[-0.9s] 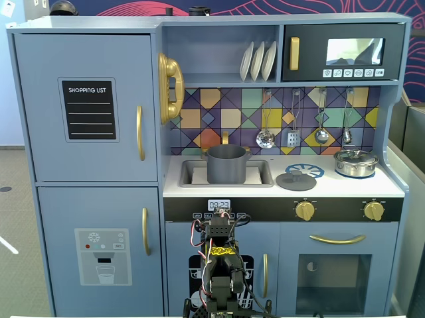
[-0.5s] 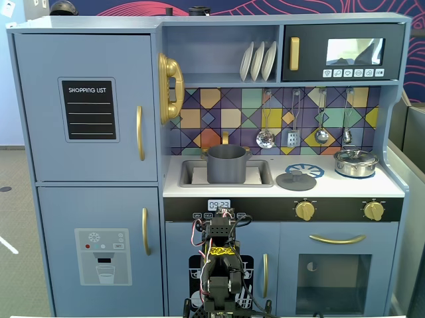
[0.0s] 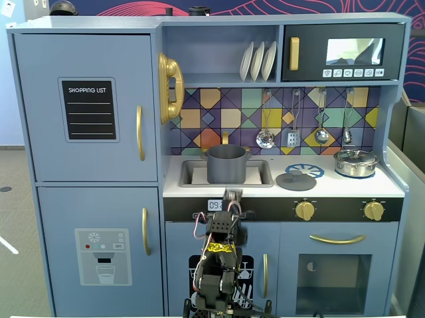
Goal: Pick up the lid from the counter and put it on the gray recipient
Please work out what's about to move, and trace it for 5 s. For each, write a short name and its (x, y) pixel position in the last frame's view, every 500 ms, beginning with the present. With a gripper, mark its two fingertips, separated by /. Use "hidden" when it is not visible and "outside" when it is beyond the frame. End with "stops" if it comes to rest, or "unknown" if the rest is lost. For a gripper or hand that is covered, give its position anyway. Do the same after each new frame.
gray lid: (296, 181) (296, 181) (296, 181) (296, 181) (295, 178) (290, 166) (284, 153) (255, 144) (232, 143) (227, 145) (227, 148)
black robot gripper: (238, 229)/(234, 228) (267, 185)/(256, 184) (293, 176)/(275, 178) (301, 176)/(285, 177) (303, 173)/(292, 173) (295, 160)/(286, 160) (287, 146)/(280, 146) (257, 138)/(251, 138) (235, 137)/(228, 137) (230, 139)/(223, 139) (230, 141)/(224, 141)

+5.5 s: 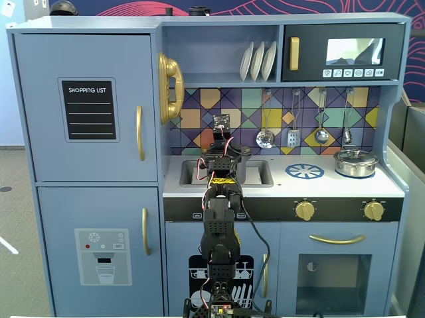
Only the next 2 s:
black robot gripper: (230, 144)/(224, 144) (239, 145)/(225, 144) (235, 143)/(217, 144) (230, 164)/(217, 164) (229, 213)/(224, 213)

